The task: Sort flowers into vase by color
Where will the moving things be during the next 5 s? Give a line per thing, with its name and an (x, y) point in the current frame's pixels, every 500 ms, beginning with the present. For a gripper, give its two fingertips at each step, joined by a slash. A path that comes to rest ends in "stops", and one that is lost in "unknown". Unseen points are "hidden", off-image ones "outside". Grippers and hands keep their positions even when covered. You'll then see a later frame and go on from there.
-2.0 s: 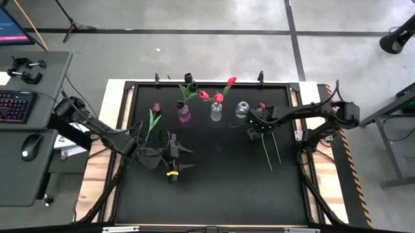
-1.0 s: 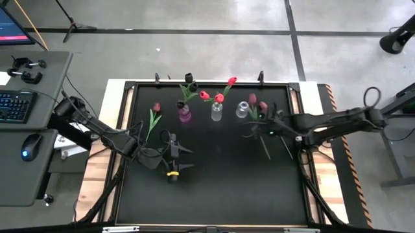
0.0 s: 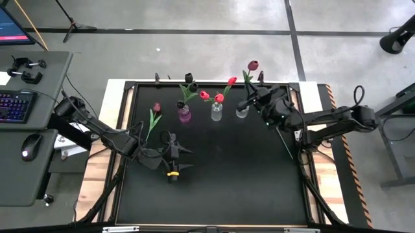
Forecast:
dark pink tulip: (248, 83) (248, 81) (250, 82) (251, 85) (247, 87) (241, 88) (237, 89) stops
dark pink tulip: (276, 128) (276, 128) (276, 128) (276, 128) (276, 128) (276, 128) (276, 128) (276, 128) (276, 128) (276, 128) (267, 110)
right gripper: (246, 85)/(248, 83) (247, 83)/(249, 81) (248, 83)/(250, 82) (250, 86)/(252, 84) (251, 96)/(257, 91) (252, 109)/(263, 100) (256, 117)/(270, 107) (265, 119)/(276, 113) (267, 119)/(274, 115) (269, 119)/(273, 117) (264, 104)/(266, 103)

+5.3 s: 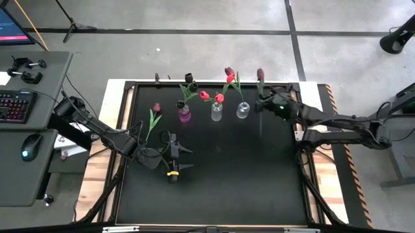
dark pink tulip: (261, 97) (263, 87) (259, 86) (254, 90) (249, 94) (250, 90) (251, 86) stops
left gripper: (194, 152)/(195, 165) (194, 152)/(195, 165) (194, 152)/(195, 165) (194, 152)/(195, 165) (194, 152)/(195, 165) (194, 152)/(195, 165) (187, 153)/(189, 166) (170, 145)/(175, 156) (157, 123)/(163, 133) (156, 123)/(161, 130) (155, 123)/(159, 127)
right gripper: (259, 93)/(262, 92) (260, 86)/(262, 84) (257, 83)/(259, 82) (252, 86)/(254, 85) (247, 93)/(251, 90) (243, 100)/(254, 92) (244, 108)/(256, 98) (244, 113)/(256, 105) (244, 115)/(257, 106) stops

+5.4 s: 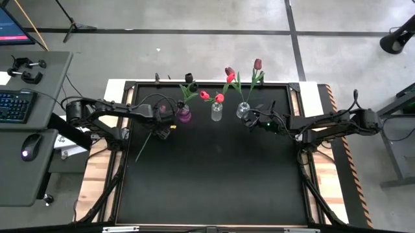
dark pink tulip: (152, 130) (151, 139) (176, 176) (200, 159) (215, 132) (225, 105) (232, 117) (232, 142) (236, 145) (241, 134) (242, 127)
left gripper: (154, 124)/(157, 125) (153, 133)/(156, 135) (174, 175)/(174, 178) (200, 157)/(200, 160) (217, 129)/(217, 132) (229, 104)/(230, 107) (232, 116)/(232, 118) (230, 138)/(230, 140) (234, 139)/(234, 141) (239, 127)/(241, 129) (239, 123)/(241, 125)
right gripper: (242, 119)/(256, 108) (242, 119)/(256, 108) (241, 118)/(254, 107) (240, 115)/(248, 102) (245, 125)/(252, 111) (248, 135)/(255, 119) stops

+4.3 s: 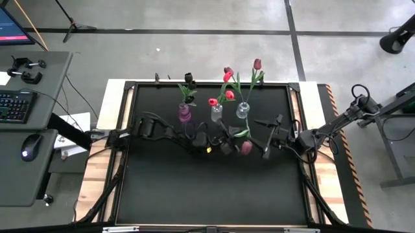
dark pink tulip: (241, 136) (242, 129) (241, 123) (240, 121) (240, 119) (239, 117) (241, 112) stops
left gripper: (239, 129)/(241, 131) (239, 124)/(241, 126) (238, 122)/(240, 124) (238, 121)/(239, 123) (237, 120)/(238, 122) (237, 118)/(238, 120) (239, 112)/(240, 114) (238, 106)/(240, 108) (235, 107)/(241, 111) (226, 109)/(241, 118) (207, 120)/(223, 131)
right gripper: (248, 137)/(254, 120) (248, 138)/(253, 120) (248, 137)/(253, 120) (248, 138)/(253, 120) (248, 138)/(253, 121) (251, 142)/(255, 124) (255, 147)/(259, 128) stops

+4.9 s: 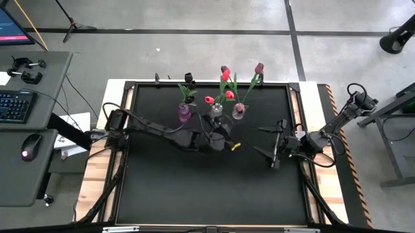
left gripper: (216, 116)/(232, 126) (182, 130)/(198, 144) (178, 135)/(187, 143) (174, 140)/(175, 143) (174, 141)/(174, 143) (174, 140)/(174, 142) (173, 140)/(173, 142) (162, 129)/(162, 131) (151, 119)/(152, 121) stops
right gripper: (254, 148)/(257, 129) (252, 154)/(255, 135) (253, 147)/(255, 135) (254, 139)/(254, 136) (251, 140)/(251, 138) (247, 140)/(247, 138) (250, 143)/(250, 141) (255, 144)/(255, 142) (260, 138)/(260, 136) (263, 135)/(263, 133) (263, 135)/(263, 133)

